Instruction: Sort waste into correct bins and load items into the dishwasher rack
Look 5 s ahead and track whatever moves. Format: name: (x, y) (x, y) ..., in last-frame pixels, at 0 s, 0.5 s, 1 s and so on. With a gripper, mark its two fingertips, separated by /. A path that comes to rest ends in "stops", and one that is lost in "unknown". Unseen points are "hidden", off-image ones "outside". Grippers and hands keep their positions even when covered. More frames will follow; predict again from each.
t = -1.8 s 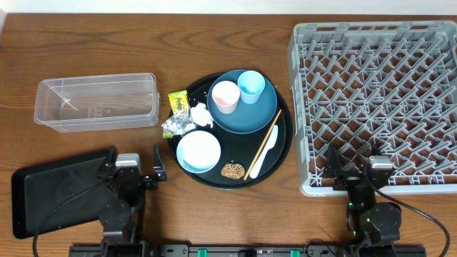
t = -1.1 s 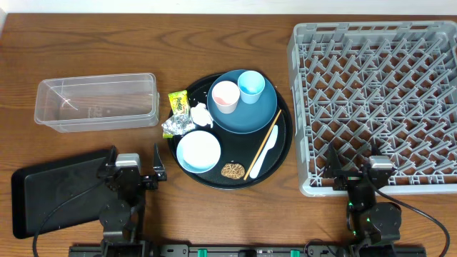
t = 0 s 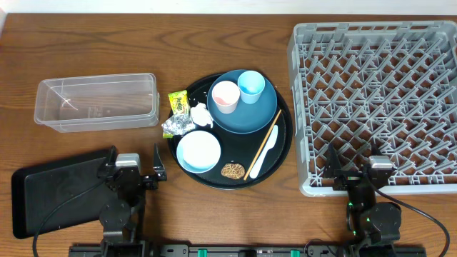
robot's left gripper: (116, 148)/(154, 145) (116, 148)/(154, 145) (116, 148)/(154, 145) (116, 148)/(154, 145) (129, 143)/(166, 146) (117, 127)/(159, 129) (110, 92)/(154, 88) (119, 86)/(161, 81) (147, 89)/(163, 84) (167, 96)/(180, 92) (175, 107)/(188, 104)

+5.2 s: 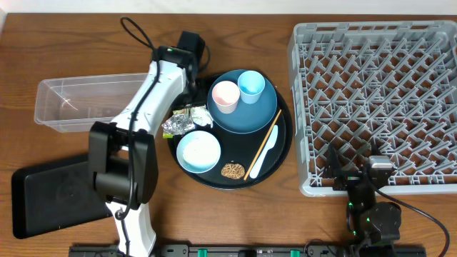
yellow and silver foil wrapper: (179, 115) (179, 115) (179, 115) (179, 115) (179, 115) (179, 115) (180, 114) (159, 104) (124, 98) (110, 104) (98, 109)
robot's left gripper: (182, 106)/(194, 103) (180, 102)/(193, 101) (178, 103)/(191, 102) (178, 105)/(191, 103) (180, 107)/(192, 105) (180, 106)/(190, 104) (184, 105)/(185, 105) (169, 70)/(170, 70) (77, 77)/(77, 76) (70, 91)/(70, 90) (64, 97)/(71, 71)

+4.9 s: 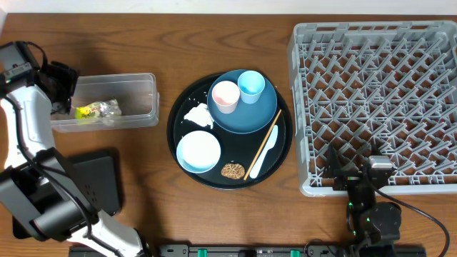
robot's left gripper: (68, 100)/(74, 74) (77, 82)/(90, 57) (153, 104)/(180, 94) (171, 111)/(188, 111) (175, 108)/(190, 108) (178, 115)/(197, 116) (183, 118)/(202, 119) (185, 119)/(205, 120) (187, 118)/(205, 120) (189, 121)/(204, 122) (197, 119)/(198, 119)

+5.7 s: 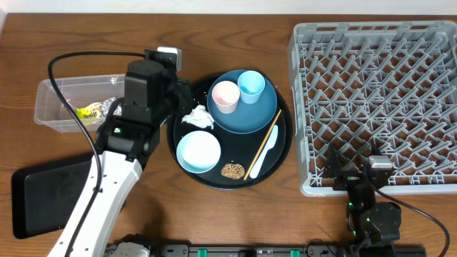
crumpled white napkin: (199, 117) (199, 117) (199, 117) (201, 117) (199, 110) (190, 94) (163, 92) (142, 104) stops
robot's left gripper: (181, 81)/(182, 81) (179, 112)/(204, 114) (183, 113)/(207, 117) (185, 116)/(208, 119) (197, 117)/(198, 117) (191, 91)/(191, 91) (142, 87)/(142, 86) (129, 101)/(130, 101) (120, 102)/(143, 92) (85, 125)/(85, 124) (64, 166)/(64, 166)

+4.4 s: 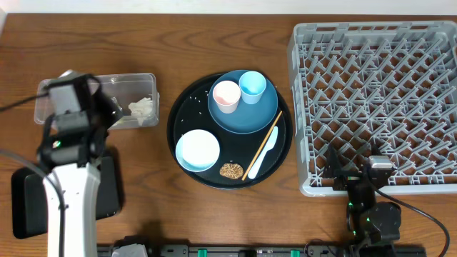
black rectangular tray: (66, 193) (66, 193) (66, 193) (66, 193) (66, 193) (66, 193) (66, 193) (66, 193) (66, 192) (66, 187) (71, 172)
robot's left gripper: (96, 111)/(97, 111) (66, 161)/(67, 160) (53, 186)/(53, 186) (49, 218)/(49, 217) (35, 240)/(35, 240) (34, 245)/(34, 244) (35, 244)/(35, 243) (34, 245)/(33, 244) (38, 245)/(37, 245) (42, 236)/(42, 235) (47, 213)/(47, 212)

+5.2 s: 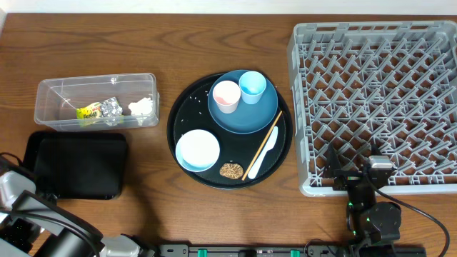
robot's left gripper: (48, 205)/(48, 204) (52, 201)/(52, 198) (49, 173)/(49, 170) (123, 133)/(123, 133) (181, 141)/(182, 141) (201, 152)/(202, 152) (204, 146)/(211, 147) (204, 146)/(218, 148) (209, 144)/(222, 146) (210, 151)/(223, 153) (210, 151)/(223, 153)

